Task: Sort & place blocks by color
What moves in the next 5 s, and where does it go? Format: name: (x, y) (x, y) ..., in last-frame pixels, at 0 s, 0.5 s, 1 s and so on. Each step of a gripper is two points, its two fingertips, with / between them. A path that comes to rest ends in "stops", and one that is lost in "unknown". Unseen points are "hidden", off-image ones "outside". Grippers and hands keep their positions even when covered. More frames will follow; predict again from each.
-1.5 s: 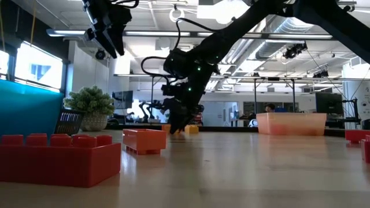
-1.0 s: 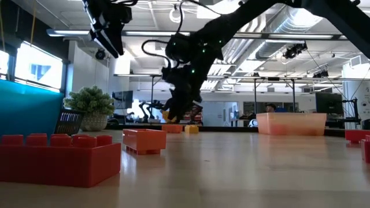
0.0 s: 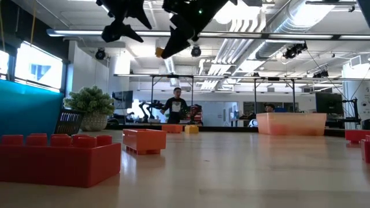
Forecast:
small yellow block: (161, 53) (156, 43) (152, 33) (147, 24) (147, 25) (124, 44) (84, 68) (56, 90) hidden hidden hidden
robot's left gripper: (143, 41)/(151, 30) (144, 40)/(152, 28) (148, 35)/(155, 22) (149, 33)/(155, 20) (151, 29)/(153, 25) (128, 48)/(130, 45) (84, 67)/(85, 65) (57, 95)/(57, 95) (47, 104)/(47, 103) stops
robot's right gripper: (163, 58)/(166, 57) (156, 42)/(159, 41) (151, 34)/(155, 35) (149, 30)/(153, 30) (150, 31)/(154, 31) (153, 38)/(160, 37) (159, 44)/(166, 42) (172, 60)/(178, 59) (177, 61)/(185, 70) (183, 54)/(193, 64) (237, 71)/(243, 72)

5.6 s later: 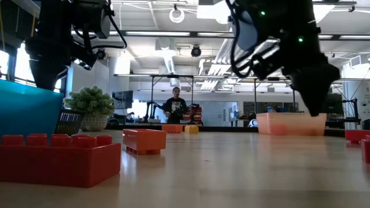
small red block: (368, 150) (368, 150) (368, 150) (368, 150) (367, 149) (356, 137) (294, 106) (239, 75) (212, 51) (184, 26) (173, 14)
robot's left gripper: (48, 104)/(47, 103) (52, 104)/(51, 104) (66, 104)/(67, 103) (68, 104)/(69, 102) (69, 104)/(70, 102) (69, 104)/(70, 102) (70, 104)/(71, 102) (92, 89)/(92, 85) (133, 68)/(132, 66) (159, 42)/(160, 39) (168, 28)/(170, 24)
robot's right gripper: (316, 115)/(311, 106) (335, 111)/(338, 111) (355, 103)/(354, 112) outside/(369, 140) outside outside (284, 111)/(286, 115) (215, 73)/(218, 81) (184, 40)/(186, 51) (170, 20)/(171, 30) (167, 4)/(167, 16)

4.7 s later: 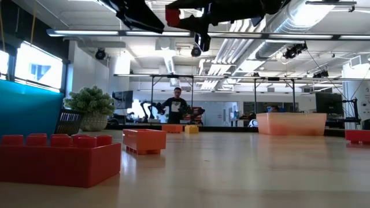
small red block: (173, 16) (173, 13) (173, 12) (173, 15) (171, 17) (171, 17) (172, 19) (170, 23) (155, 35) (133, 53) (76, 62)
robot's left gripper: (165, 33)/(166, 31) (169, 27)/(170, 24) (173, 19)/(174, 16) (173, 19)/(175, 14) (175, 17)/(178, 14) (174, 17)/(177, 16) (174, 17)/(176, 17) (172, 23)/(173, 23) (166, 32)/(167, 32) (140, 53)/(139, 53) (89, 68)/(81, 65)
robot's right gripper: (168, 10)/(169, 21) (167, 3)/(167, 14) (169, 4)/(169, 15) (168, 8)/(169, 19) (166, 10)/(167, 21) (166, 10)/(167, 21) (166, 8)/(168, 23) (166, 9)/(168, 26) (169, 15)/(171, 31) (175, 36)/(179, 48) (193, 65)/(198, 77)

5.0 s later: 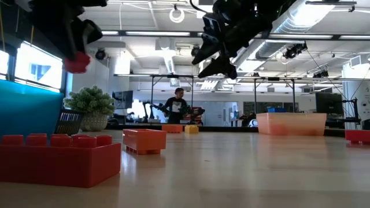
small red block: (76, 62) (16, 58) hidden hidden hidden hidden hidden hidden hidden hidden hidden
robot's left gripper: (89, 68)/(81, 65) (32, 68)/(16, 62) outside outside outside outside outside outside outside outside outside
robot's right gripper: (193, 65)/(198, 77) (236, 93)/(241, 100) (279, 102)/(283, 104) (341, 98)/(339, 98) outside outside outside outside outside outside outside

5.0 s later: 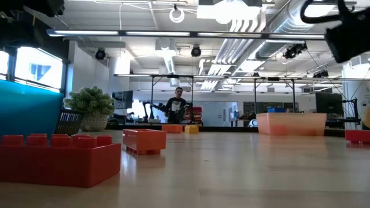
long yellow block: (369, 117) (303, 97) (237, 86) (202, 73) (188, 46) (185, 50) (182, 54) (179, 58) stops
robot's left gripper: outside (20, 74)/outside (100, 65)/(97, 46) (160, 45)/(166, 26) (163, 50)/(171, 34) (166, 47)/(173, 31) (168, 43)/(175, 28) (163, 52)/(171, 38) (168, 67)/(177, 55) (173, 64)/(181, 51) (176, 59)/(179, 55)
robot's right gripper: outside (312, 105)/(312, 109) (242, 95)/(242, 99) (205, 82)/(205, 83) (188, 54)/(190, 55) (187, 42)/(190, 42) (187, 58)/(190, 58) (180, 67)/(183, 66) (175, 63)/(178, 62) (178, 65)/(182, 65) (178, 66)/(182, 65)

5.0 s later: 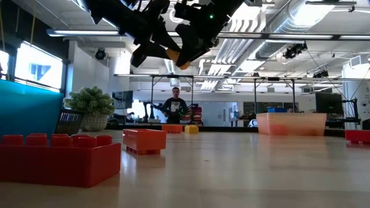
long yellow block: (178, 58) (174, 62) (146, 71) (99, 80) (58, 83) (36, 85) (34, 91) hidden hidden hidden hidden
robot's left gripper: (176, 59)/(179, 55) (174, 62)/(176, 59) (156, 64)/(157, 61) (99, 79)/(101, 78) (58, 81)/(58, 81) (35, 83)/(33, 85) (34, 91)/(31, 94) (33, 90)/(27, 96) (71, 74)/(70, 79) (110, 53)/(114, 56) (112, 56)/(116, 59)
robot's right gripper: (178, 66)/(182, 65) (180, 69)/(186, 68) (192, 78)/(198, 77) (192, 78)/(198, 77) (192, 78)/(198, 77) (191, 78)/(197, 77) (193, 79)/(199, 78) (199, 82)/(205, 80) (221, 78)/(227, 76) (262, 76)/(266, 69) (297, 82)/(301, 74)

